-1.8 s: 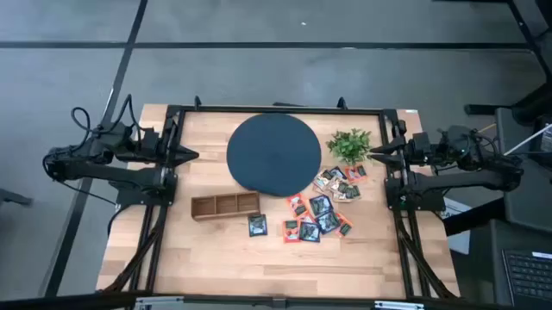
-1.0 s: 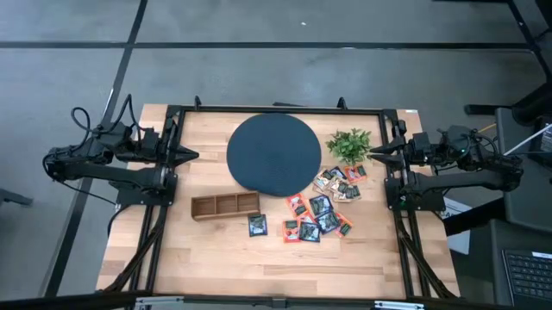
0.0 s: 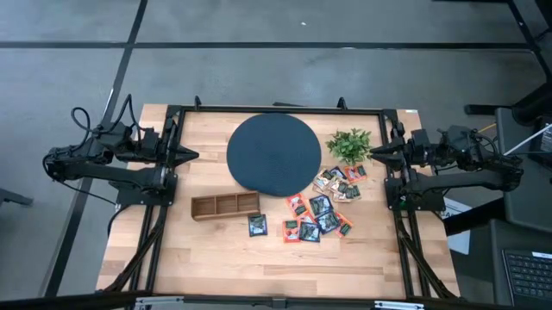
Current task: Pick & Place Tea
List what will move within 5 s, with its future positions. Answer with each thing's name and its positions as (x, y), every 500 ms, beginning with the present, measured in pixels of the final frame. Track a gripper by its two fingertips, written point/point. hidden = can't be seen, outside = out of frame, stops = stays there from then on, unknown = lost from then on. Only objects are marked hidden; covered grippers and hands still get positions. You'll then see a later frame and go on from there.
robot's left gripper: (201, 154)/(201, 155) (201, 154)/(201, 155) (201, 154)/(201, 155) (200, 153)/(200, 154) (227, 181)/(227, 181) (241, 211)/(239, 215) (244, 214)/(240, 221) (246, 208)/(243, 214) stops
robot's right gripper: (369, 156)/(368, 153) (351, 161)/(350, 157) (330, 183)/(329, 179) (339, 179)/(339, 175) (324, 191)/(324, 188) (315, 204)/(316, 201) (319, 226)/(321, 220) (320, 234)/(321, 226) (317, 237)/(319, 229) (318, 231)/(318, 231) (318, 232)/(318, 230)

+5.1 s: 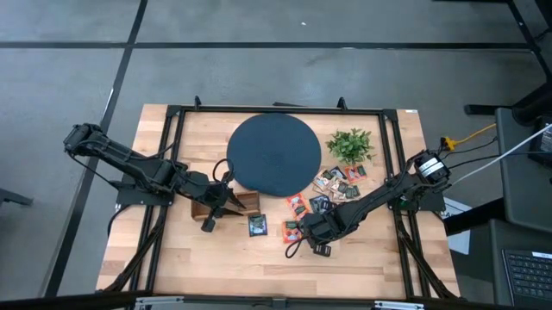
dark blue tea packet: (306, 229) hidden (304, 226) (303, 226) (301, 225) (298, 224) (296, 223) (294, 223) (291, 223) stops
orange tea packet: (292, 231) (292, 232) (292, 232) (292, 232) (292, 232) (290, 233) (288, 234) (287, 235) (285, 236) stops
orange tea packet: (306, 220) (304, 217) (303, 216) (302, 216) (301, 215) (298, 215) (296, 215) stops
robot's left gripper: (246, 209)/(243, 215) (246, 209)/(244, 215) (246, 209)/(244, 215) (246, 209)/(244, 215) (247, 211)/(245, 216) (251, 225)/(249, 231) (267, 234)/(265, 240) (274, 223)/(272, 227) (279, 224)/(276, 227) (283, 221)/(280, 224) (275, 225)/(272, 228)
robot's right gripper: (317, 233)/(318, 230) (315, 234)/(318, 224) (313, 237)/(316, 228) (308, 233)/(310, 223) (312, 229)/(312, 229) (313, 229)/(313, 227) (307, 228)/(307, 226) (303, 228)/(304, 227) (299, 228)/(300, 226) stops

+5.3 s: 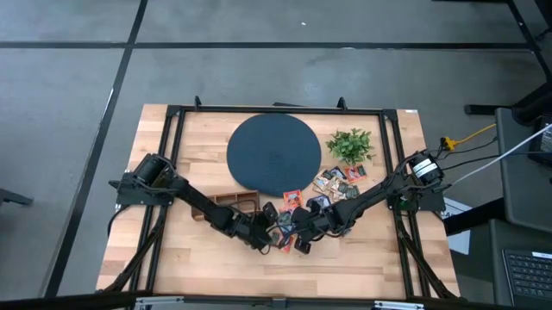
dark blue tea packet: (286, 222) (286, 222) (286, 223) (285, 223) (285, 223) (283, 220) (276, 215) (266, 210) (261, 211) stops
robot's left gripper: (277, 220)/(274, 223) (277, 216)/(275, 219) (277, 221)/(275, 224) (277, 221)/(275, 224) (276, 222)/(276, 222) (275, 222)/(275, 222) (266, 214)/(266, 214) (256, 209)/(256, 209) (251, 213)/(251, 213) (247, 212)/(247, 212) (246, 210)/(246, 210)
robot's right gripper: (293, 231)/(294, 229) (293, 231)/(294, 230) (293, 231)/(293, 230) (291, 232)/(292, 230) (291, 233)/(291, 231) (290, 239)/(291, 235) (286, 242)/(288, 234) (280, 241)/(281, 233) (278, 236)/(279, 227) (269, 217)/(270, 207) (265, 212)/(267, 202)

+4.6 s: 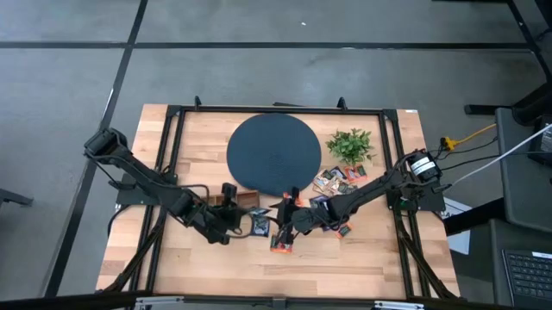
robot's left gripper: (248, 211)/(248, 211) (246, 209)/(246, 209) (246, 211)/(246, 211) (245, 215)/(243, 219) (245, 200)/(243, 206) stops
robot's right gripper: (268, 217)/(269, 207) (264, 212)/(266, 202) (262, 215)/(263, 213) (264, 214)/(264, 213) (265, 215)/(265, 215) (262, 211)/(262, 210) (260, 205)/(260, 205) (260, 200)/(260, 199) (261, 202)/(261, 202) (262, 202)/(262, 202) (261, 197)/(261, 197)

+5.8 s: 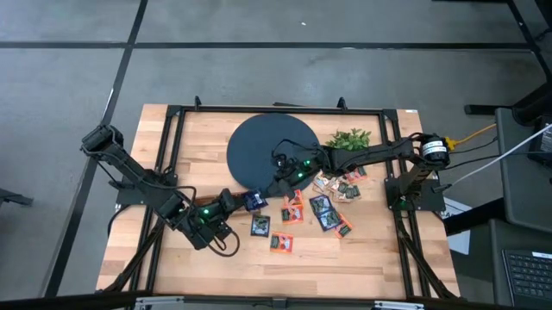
dark blue tea packet: (254, 200) (254, 200) (254, 201) (253, 208) (243, 205) (229, 200) (227, 199) (226, 198) (226, 198) hidden hidden
robot's left gripper: (247, 200)/(245, 203) (247, 202)/(246, 202) (246, 203)/(246, 203) (244, 206)/(244, 206) (237, 203)/(237, 203) (222, 196)/(222, 196) (221, 198)/(222, 198) (222, 194)/(222, 195) (222, 192)/(223, 196) (244, 201)/(244, 204) (239, 230)/(238, 233)
robot's right gripper: (260, 199)/(260, 198) (261, 199)/(261, 199) (261, 200)/(261, 197) (266, 204)/(267, 197) (275, 205)/(277, 196) (280, 208)/(283, 199) (280, 208)/(283, 198) (280, 208)/(283, 198) (280, 208)/(283, 198) (280, 218)/(281, 208) (280, 218)/(280, 214)

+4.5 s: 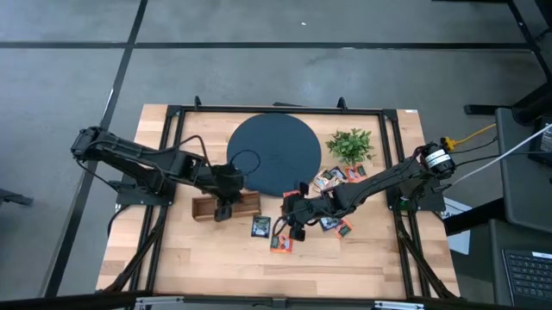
robot's left gripper: (244, 201)/(244, 204) (239, 230)/(238, 233) (245, 231)/(245, 232) (251, 234)/(251, 234) (254, 235)/(254, 235) (253, 236)/(253, 236) (256, 234)/(256, 234) (260, 233)/(260, 233) stops
robot's right gripper: (280, 218)/(281, 208) (280, 218)/(280, 214) (279, 225)/(279, 224) (277, 226)/(278, 222) (277, 227)/(279, 221) (272, 227)/(275, 221) (270, 226)/(276, 218) (273, 225)/(279, 218) (272, 225)/(276, 220) (274, 223)/(274, 222) (275, 226)/(275, 226)

